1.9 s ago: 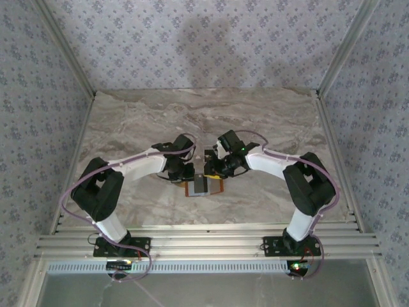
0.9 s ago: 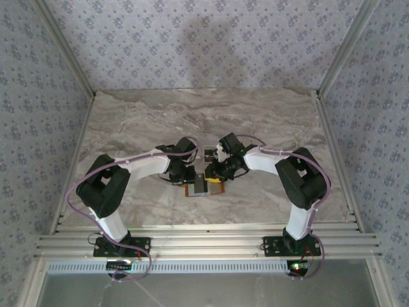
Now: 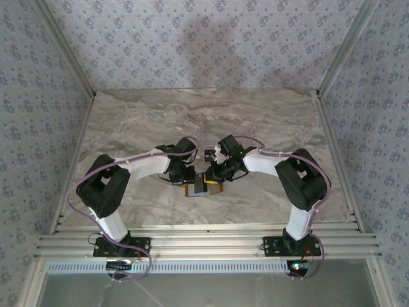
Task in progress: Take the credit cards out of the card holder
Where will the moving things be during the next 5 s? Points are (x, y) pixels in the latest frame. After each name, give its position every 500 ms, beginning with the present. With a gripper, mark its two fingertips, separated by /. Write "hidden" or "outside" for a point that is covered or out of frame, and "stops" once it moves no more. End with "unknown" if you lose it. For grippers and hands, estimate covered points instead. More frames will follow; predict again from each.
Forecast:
black credit card: (201, 183) (204, 182) (206, 178) (211, 168) (216, 152) (216, 143) (215, 141) (215, 145) (213, 150) stops
robot's left gripper: (188, 183)/(191, 183) (188, 183)/(191, 183) (188, 183)/(191, 183) (187, 179)/(190, 179) (186, 177)/(189, 177) (182, 178)/(185, 178) (180, 180)/(184, 179) (180, 181)/(184, 181) stops
robot's right gripper: (206, 181)/(206, 181) (208, 179)/(209, 180) (210, 179)/(210, 179) (216, 165)/(216, 165) (220, 149)/(220, 149) (222, 144)/(222, 144) (218, 137)/(218, 137) (216, 142)/(216, 142) (215, 149)/(215, 149) (215, 149)/(215, 149) (219, 148)/(219, 148)

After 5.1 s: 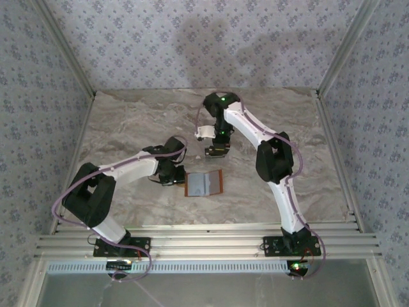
robot's left gripper: (179, 183)/(182, 182) (179, 182)/(182, 181) (183, 181)/(186, 181) (186, 180)/(189, 179) (183, 184)/(185, 183) (183, 184)/(185, 183) (183, 184)/(185, 183) (182, 182)/(184, 182) (189, 182)/(191, 181) stops
robot's right gripper: (220, 149)/(220, 149) (216, 145)/(216, 140) (216, 143)/(219, 139) (205, 170)/(209, 170) (190, 180)/(193, 180) (192, 182)/(197, 182) (202, 182)/(213, 181) (216, 183)/(226, 181) (217, 178)/(225, 178) (200, 173)/(203, 174) (202, 183)/(205, 183)

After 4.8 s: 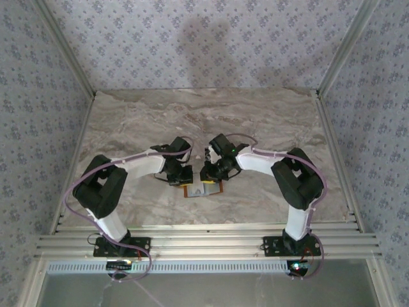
white credit card: (197, 184) (197, 184) (198, 184) (200, 184) (200, 184) (203, 182) (212, 177) (218, 164) (218, 152) (217, 145) (216, 141)
robot's left gripper: (188, 183)/(190, 183) (189, 182)/(191, 182) (189, 182)/(190, 182) (187, 182)/(189, 182) (187, 182)/(189, 182) (187, 182)/(189, 182) (188, 182)/(189, 182) (185, 181)/(187, 180) (182, 179)/(185, 179) (178, 183)/(181, 183) (177, 184)/(179, 184)
robot's right gripper: (202, 181)/(205, 181) (202, 183)/(204, 183) (204, 183)/(204, 183) (206, 182)/(207, 182) (204, 182)/(207, 183) (205, 182)/(205, 182) (214, 176)/(214, 176) (221, 163)/(221, 163) (222, 143)/(222, 143) (218, 136)/(218, 136) (218, 145)/(218, 145)

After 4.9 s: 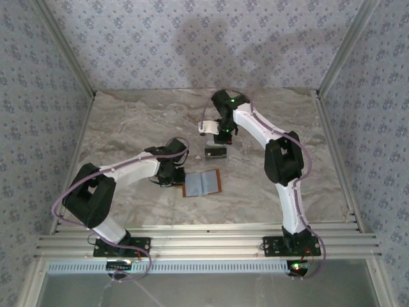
robot's left gripper: (177, 184)/(179, 184) (177, 184)/(179, 183) (177, 184)/(179, 183) (177, 187)/(178, 186) (180, 186)/(182, 186) (180, 186)/(182, 186) (180, 186)/(182, 186) (179, 187)/(181, 186) (183, 183)/(184, 182) (187, 183)/(188, 182) (186, 184)/(188, 183)
robot's right gripper: (217, 142)/(217, 142) (217, 147)/(217, 147) (215, 138)/(215, 134) (214, 135)/(216, 133) (196, 171)/(199, 171) (189, 182)/(193, 182) (193, 182)/(203, 182) (207, 182)/(219, 179) (221, 183)/(232, 181) (209, 175)/(214, 176) (197, 179)/(201, 180)

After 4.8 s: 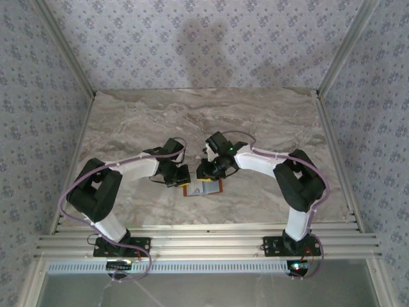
white credit card: (196, 183) (198, 183) (199, 182) (200, 182) (200, 182) (200, 182) (200, 182) (200, 182) (207, 180) (213, 169) (216, 153)
robot's right gripper: (198, 178)/(202, 179) (198, 181)/(201, 182) (200, 181)/(203, 182) (202, 180)/(206, 181) (203, 178)/(207, 179) (203, 180)/(207, 181) (202, 178)/(205, 179) (202, 178)/(204, 179) (211, 177)/(211, 177) (217, 168)/(217, 168) (219, 145)/(219, 145)

